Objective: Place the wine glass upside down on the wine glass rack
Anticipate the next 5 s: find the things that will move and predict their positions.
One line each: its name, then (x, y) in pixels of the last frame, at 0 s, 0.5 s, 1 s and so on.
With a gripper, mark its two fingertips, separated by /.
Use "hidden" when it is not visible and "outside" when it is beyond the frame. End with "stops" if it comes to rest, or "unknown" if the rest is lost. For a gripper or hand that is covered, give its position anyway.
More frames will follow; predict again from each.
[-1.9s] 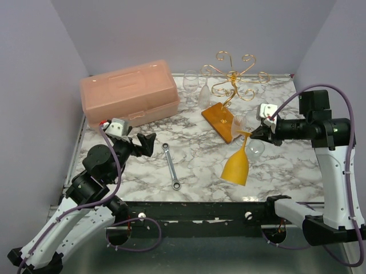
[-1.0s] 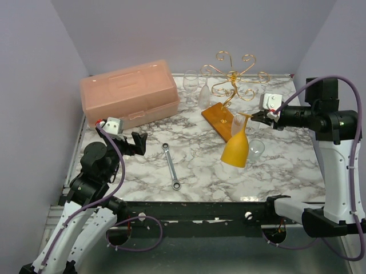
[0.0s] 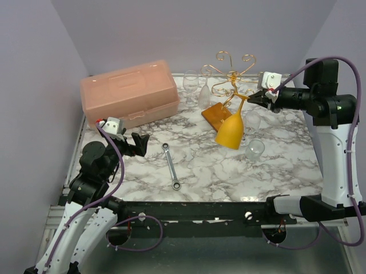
yellow wine glass: (232, 123) (232, 118) (230, 116) (226, 115) (222, 114) (221, 112) (221, 107) (217, 105) (209, 106) (214, 111) (221, 104)
robot's right gripper: (248, 99)/(248, 98) (248, 95)/(248, 94) (246, 92)/(246, 91) (245, 92)/(246, 91) (231, 93)/(231, 92) (232, 89)/(232, 89) (232, 84)/(232, 84) (224, 85)/(224, 85) (215, 88)/(215, 87) (220, 93)/(220, 92) (224, 97)/(226, 91)

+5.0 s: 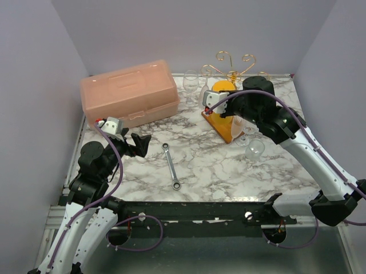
robot's right gripper: (224, 97)/(226, 91) (225, 100)/(226, 92) (225, 102)/(228, 93) (235, 101)/(239, 92) (247, 105)/(253, 96) (255, 109)/(262, 101) (261, 109)/(268, 102) (269, 107)/(276, 103) (274, 104)/(281, 102) (278, 101)/(285, 101) (271, 111)/(277, 111)

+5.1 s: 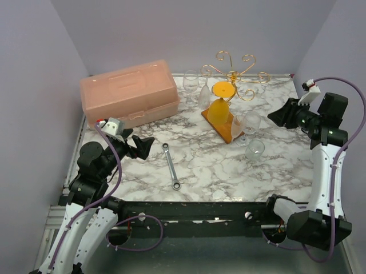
clear wine glass: (249, 127) (249, 127) (249, 127) (249, 127) (250, 127) (251, 127) (253, 128) (258, 125) (267, 119) (275, 113) (271, 120)
robot's right gripper: (269, 115)/(275, 115) (265, 117)/(270, 117) (260, 115)/(266, 115) (258, 115)/(264, 114) (261, 113)/(265, 113) (264, 115)/(267, 114) (268, 115)/(269, 115) (270, 113)/(271, 113) (280, 107)/(281, 107) (295, 104)/(297, 104) (296, 108)/(297, 108)

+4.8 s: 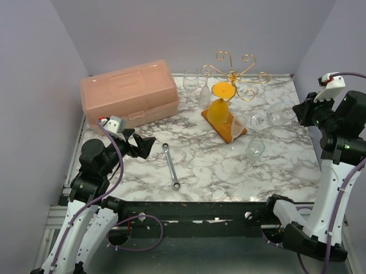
clear wine glass: (273, 116) (268, 128) (262, 137) (254, 143) (247, 150) (238, 154) (235, 153) (232, 154) stops
robot's left gripper: (136, 129)/(155, 137) (136, 129)/(155, 137) (138, 129)/(157, 137) (146, 130)/(162, 140) (161, 139)/(171, 144) (169, 152)/(175, 152) (180, 158)/(186, 153) (180, 157)/(186, 149) (183, 162)/(190, 152) (188, 163)/(194, 153) (202, 165)/(208, 157)
robot's right gripper: (295, 106)/(296, 106) (291, 117)/(292, 116) (282, 126)/(283, 126) (273, 131)/(274, 130) (265, 133)/(265, 133) (258, 137)/(258, 136) (254, 136)/(255, 135) (250, 135)/(251, 135) stops

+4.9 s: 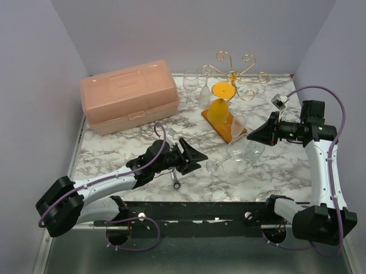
clear wine glass: (230, 154) (230, 154) (230, 154) (231, 154) (220, 154) (208, 154) (199, 156) (193, 158) (195, 167) (199, 173) (201, 170)
robot's left gripper: (201, 164)/(207, 156) (208, 166)/(212, 161) (211, 166)/(214, 163) (213, 166)/(213, 166) (208, 165)/(208, 164) (188, 161)/(188, 161) (172, 154)/(172, 154) (164, 146)/(165, 146) (169, 148)/(169, 149) (174, 152)/(175, 152) (181, 149)/(181, 149)
robot's right gripper: (248, 136)/(248, 135) (248, 135)/(248, 135) (247, 135)/(248, 135) (247, 135)/(248, 134) (246, 138)/(248, 134) (247, 138)/(252, 127) (250, 135)/(256, 122) (250, 130)/(256, 118) (249, 130)/(254, 119) (248, 131)/(251, 121) (248, 131)/(250, 123)

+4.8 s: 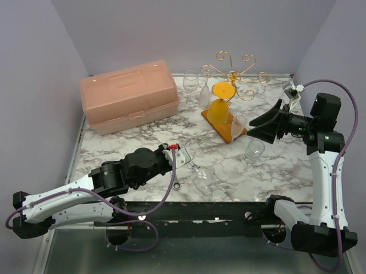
clear wine glass: (200, 171) (202, 166) (205, 162) (207, 162) (210, 159) (215, 156) (219, 155) (221, 154) (222, 153) (225, 146) (232, 136)
robot's left gripper: (178, 150)/(178, 151) (185, 147)/(185, 147) (190, 146)/(190, 147) (192, 149)/(192, 150) (204, 149)/(204, 149) (214, 149)/(214, 149) (221, 146)/(220, 146) (222, 147)/(222, 148) (224, 144)/(223, 149) (204, 140)/(215, 161) (153, 122)/(175, 142)
robot's right gripper: (248, 131)/(250, 123) (248, 132)/(249, 124) (247, 132)/(248, 125) (247, 131)/(247, 127) (246, 130)/(246, 128) (239, 129)/(241, 132) (229, 138)/(230, 141) (228, 138)/(228, 140) (227, 140)/(227, 141) (231, 141)/(231, 141) (239, 130)/(239, 130)

